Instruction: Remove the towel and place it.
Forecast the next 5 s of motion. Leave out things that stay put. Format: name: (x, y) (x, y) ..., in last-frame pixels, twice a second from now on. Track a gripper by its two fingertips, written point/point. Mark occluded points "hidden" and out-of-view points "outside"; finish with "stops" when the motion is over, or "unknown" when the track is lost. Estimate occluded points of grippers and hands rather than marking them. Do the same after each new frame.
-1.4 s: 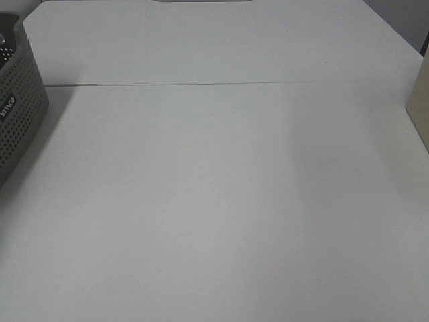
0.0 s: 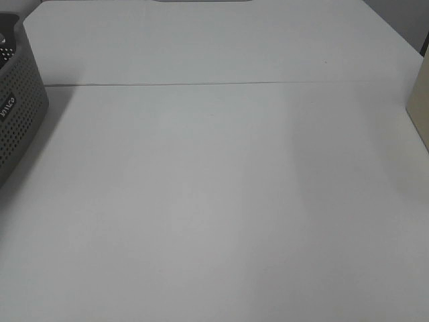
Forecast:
dark navy towel: hidden hidden hidden (5, 21) (31, 27) (72, 35) (104, 45) (135, 56) (147, 57) (151, 57) (153, 57)
right gripper: outside outside outside outside outside outside outside (347, 154)/(388, 109) (250, 83)/(282, 65) (207, 88)/(237, 72) (214, 99)/(228, 88)

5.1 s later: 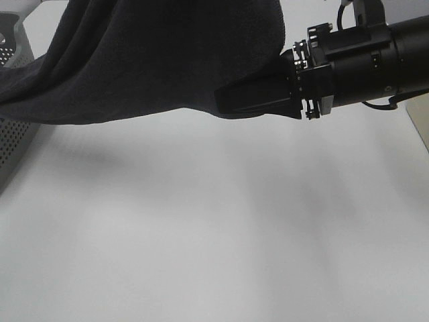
dark navy towel: (153, 57) (156, 59) (160, 60) (187, 52) (224, 56) (251, 59) (242, 56) (232, 54) (215, 46) (221, 49) (227, 53)
right gripper: (216, 101)/(227, 91) (220, 97)/(224, 92) (227, 78)/(230, 74) outside outside outside outside outside outside outside outside

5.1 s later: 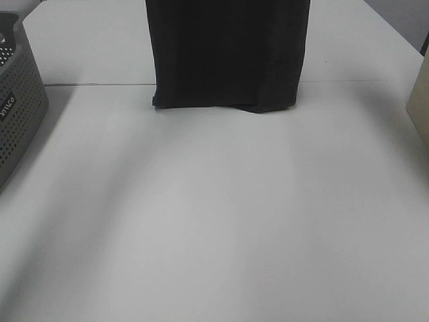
dark navy towel: (227, 54) (248, 60) (235, 60) (218, 65) (222, 110) (231, 173) (228, 209) (227, 233) stops

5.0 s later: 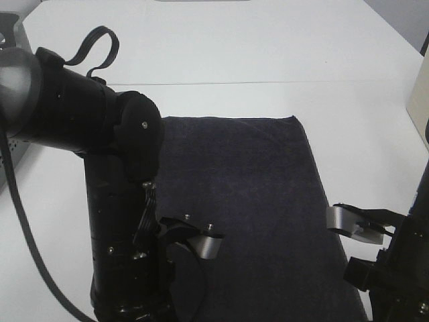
left gripper: outside outside outside (125, 187)/(168, 204) (88, 136)/(129, 137) (92, 127)/(129, 123) (115, 127)/(147, 117) (129, 130)/(159, 119) (137, 133)/(166, 124) (189, 138)/(202, 134) (186, 140)/(190, 138)
right gripper: outside outside (328, 321)/(382, 321) (306, 159)/(348, 170) (317, 98)/(354, 113) (300, 90)/(332, 104) (291, 95)/(320, 108) (287, 108)/(315, 121) (284, 121)/(312, 135) (266, 128)/(282, 133) (278, 131)/(282, 131)

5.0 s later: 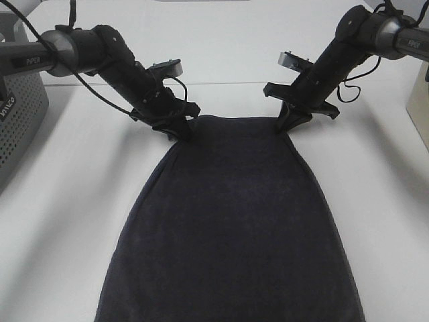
dark navy towel: (231, 233) (240, 220) (238, 206) (239, 207) (238, 209) (237, 211) (237, 211) (237, 211) (235, 210) stops
left gripper: (186, 140)/(190, 138) (182, 103)/(188, 100) (178, 73)/(183, 70) (181, 87)/(188, 82) (182, 90)/(188, 86) (181, 89)/(188, 85) (176, 89)/(182, 85) (171, 89)/(175, 85) (164, 90)/(168, 86) (156, 91)/(160, 87) (153, 93)/(158, 89)
right gripper: (278, 131)/(282, 131) (288, 89)/(292, 91) (284, 63)/(288, 66) (281, 64)/(285, 67) (276, 67)/(281, 72) (271, 71)/(275, 77) (274, 68)/(291, 73) (280, 63)/(312, 66) (282, 62)/(315, 66) stops

